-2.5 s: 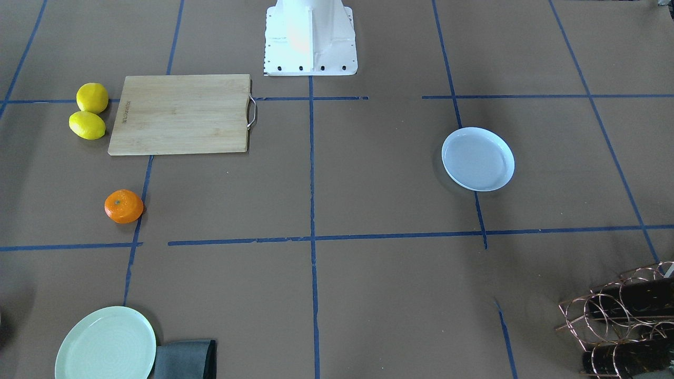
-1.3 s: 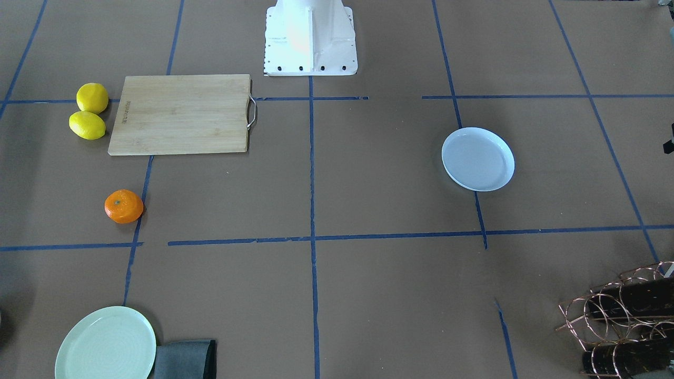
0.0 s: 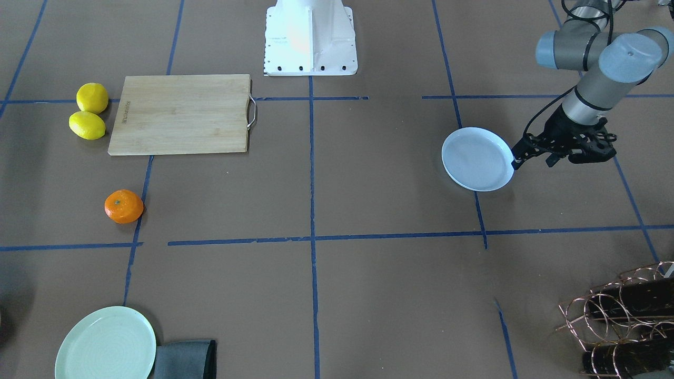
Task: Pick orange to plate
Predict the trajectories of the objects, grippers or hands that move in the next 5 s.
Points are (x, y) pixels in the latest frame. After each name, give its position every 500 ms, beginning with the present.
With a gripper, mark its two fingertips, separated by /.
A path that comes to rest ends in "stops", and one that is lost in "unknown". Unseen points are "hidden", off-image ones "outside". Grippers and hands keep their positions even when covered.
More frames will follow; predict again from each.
light blue plate: (478, 159) (478, 159) (478, 159) (478, 159) (478, 159) (483, 161) (494, 164) (502, 168) (422, 185) (358, 183) (316, 172)
robot's left gripper: (546, 165)/(514, 167) (529, 162)/(498, 164) (523, 157)/(492, 158) (523, 155)/(495, 157) (510, 158)/(501, 158) (509, 157)/(502, 157) (512, 157)/(511, 157) (539, 163)/(538, 163) (477, 182)/(476, 182) (375, 166)/(374, 166) (346, 160)/(346, 160)

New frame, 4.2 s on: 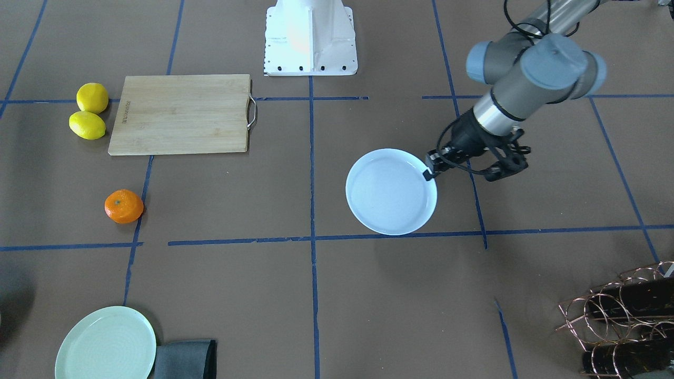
light blue plate: (391, 192) (338, 177) (315, 173) stops
robot's left gripper: (428, 178)/(427, 178) (359, 160)/(358, 160) (345, 161)/(344, 161) (359, 165)/(341, 169) (396, 175)/(362, 179) (425, 175)/(387, 175) (452, 179)/(414, 178) (469, 182)/(431, 184) (474, 183)/(436, 186) stops
robot's right gripper: outside outside outside outside (33, 189)/outside (104, 195)/(61, 201) (135, 202)/(92, 208) (143, 204)/(101, 210) (140, 206)/(99, 211) (144, 205)/(104, 211) (143, 206)/(112, 212)

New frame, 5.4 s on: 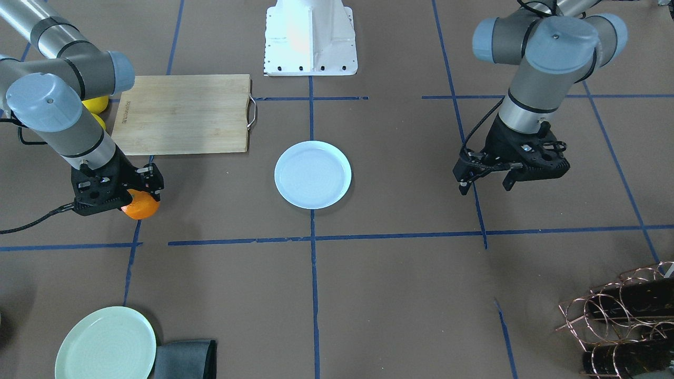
orange: (140, 202) (181, 194) (244, 179) (283, 174) (312, 174) stops
robot's left gripper: (502, 189)/(462, 192) (571, 194)/(523, 196) (643, 187)/(589, 185) outside/(641, 158) outside/(668, 145) outside/(672, 143) outside outside outside stops
robot's right gripper: (156, 200)/(124, 208) (195, 191)/(162, 201) (263, 174)/(232, 182) (306, 168)/(276, 175) (327, 173)/(298, 178) (333, 169)/(298, 176) (315, 147)/(275, 152) (225, 143)/(178, 152) (111, 159)/(57, 172) outside outside

